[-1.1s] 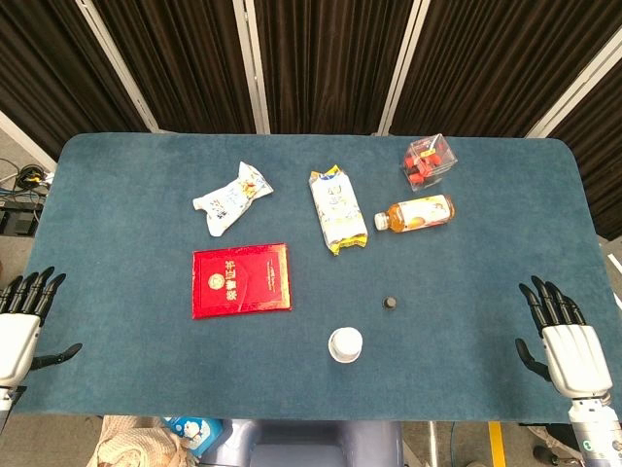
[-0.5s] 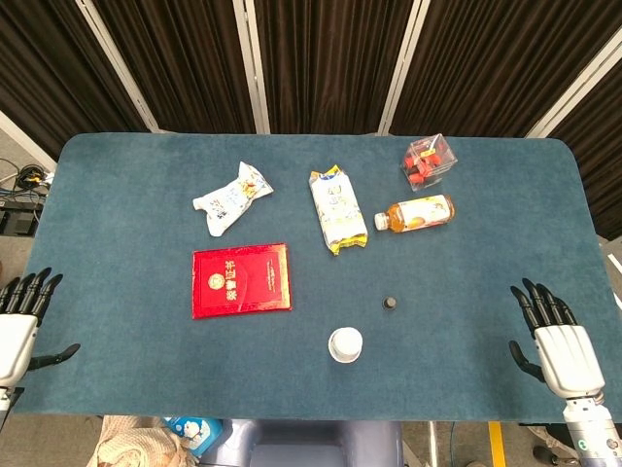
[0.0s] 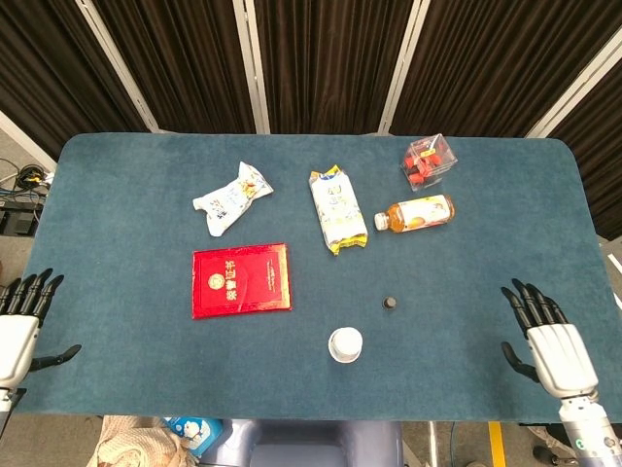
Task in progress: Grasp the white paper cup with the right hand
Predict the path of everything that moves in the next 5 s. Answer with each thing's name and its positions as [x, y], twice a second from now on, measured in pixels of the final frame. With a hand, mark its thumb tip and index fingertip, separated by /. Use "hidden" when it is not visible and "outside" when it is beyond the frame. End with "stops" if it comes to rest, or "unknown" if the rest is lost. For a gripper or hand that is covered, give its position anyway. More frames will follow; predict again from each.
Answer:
white paper cup: [345, 344] [345, 344] [345, 344] [345, 344] [346, 347] [356, 342] [377, 321] [390, 306] stops
right robot hand: [503, 343]/[502, 288] [401, 371]/[368, 327] [365, 386]/[326, 348] [357, 377]/[319, 340] [351, 371]/[323, 340] [353, 361]/[339, 341] [370, 338]/[357, 317] [381, 322]/[370, 301] [390, 318]/[376, 287] [428, 317]/[411, 269] [472, 320]/[463, 267]

